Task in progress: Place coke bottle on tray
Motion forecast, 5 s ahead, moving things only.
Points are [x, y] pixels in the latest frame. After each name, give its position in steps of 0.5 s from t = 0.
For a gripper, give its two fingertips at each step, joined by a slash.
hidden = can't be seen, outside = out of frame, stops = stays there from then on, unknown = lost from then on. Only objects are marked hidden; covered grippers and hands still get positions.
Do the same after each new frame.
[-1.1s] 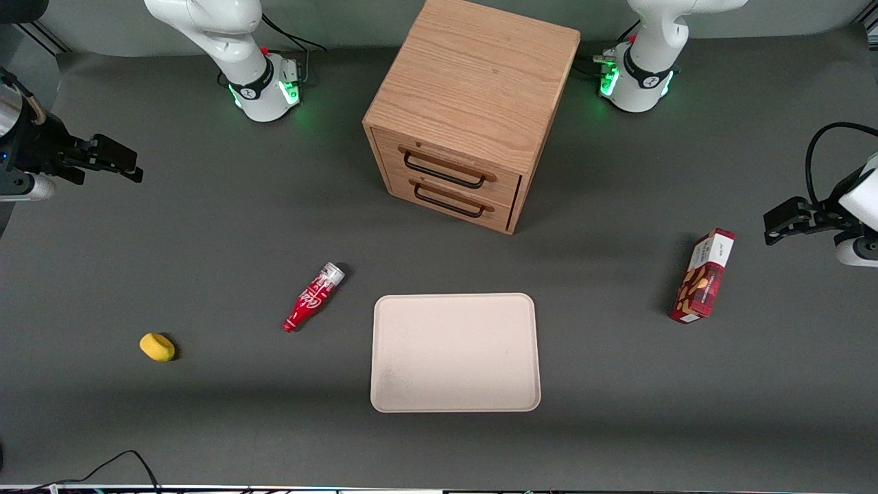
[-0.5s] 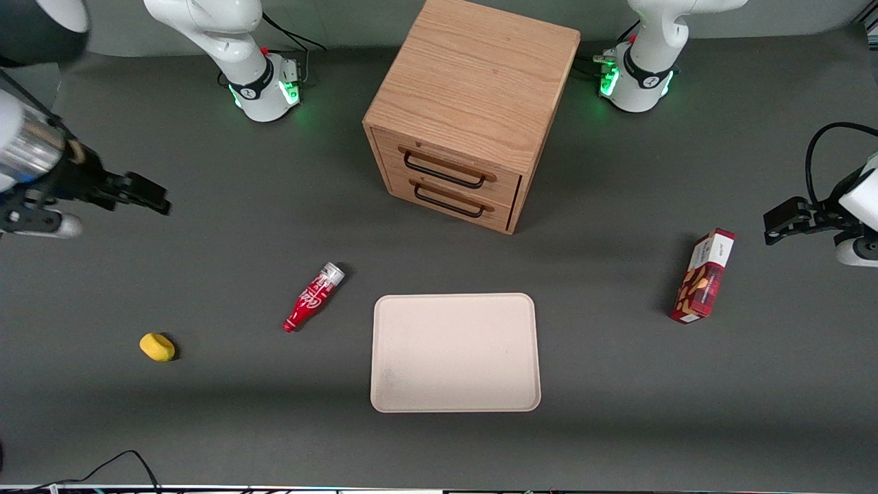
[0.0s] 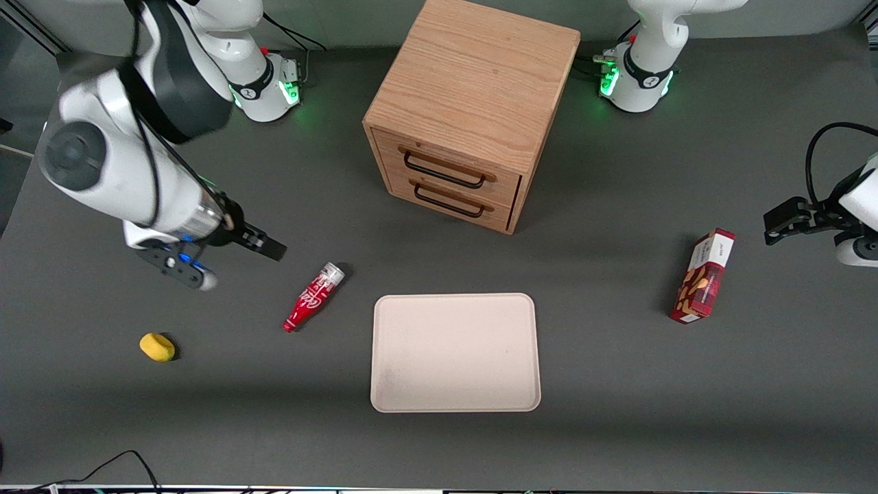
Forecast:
red coke bottle: [314, 296] [314, 296] [314, 296] [314, 297] [313, 300] [308, 311] [309, 326] [347, 336] [385, 345] [392, 350] [396, 349]
gripper: [243, 232]/[281, 252] [287, 265]/[316, 291] [302, 281]/[328, 304] [305, 283]/[327, 303] [311, 290]/[326, 303] [301, 303]/[318, 316] [300, 321]/[324, 326] [361, 341]/[385, 339] [383, 342]/[404, 339] [377, 346]/[407, 343] [373, 346]/[409, 343]

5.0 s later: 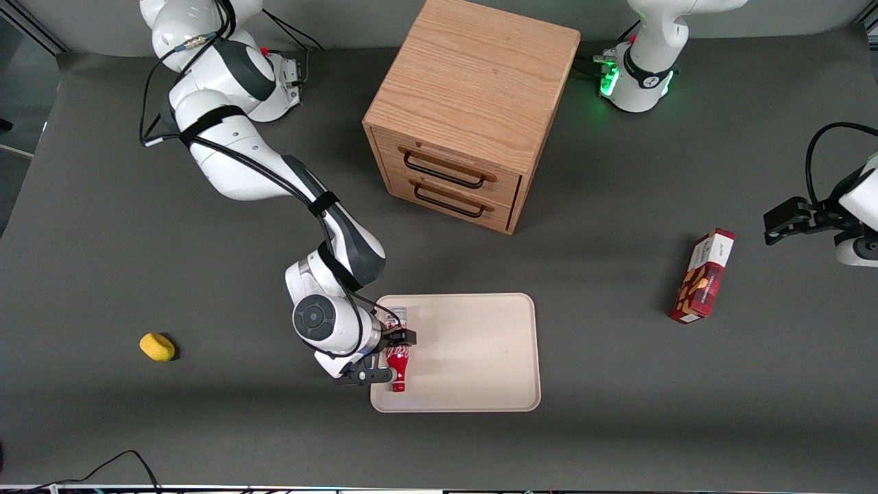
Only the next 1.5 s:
red coke bottle: [397, 349] [405, 347] [419, 346] [435, 344]
gripper: [373, 346]/[409, 343] [354, 352]/[394, 349] [234, 305]/[279, 308] [174, 251]/[221, 259]

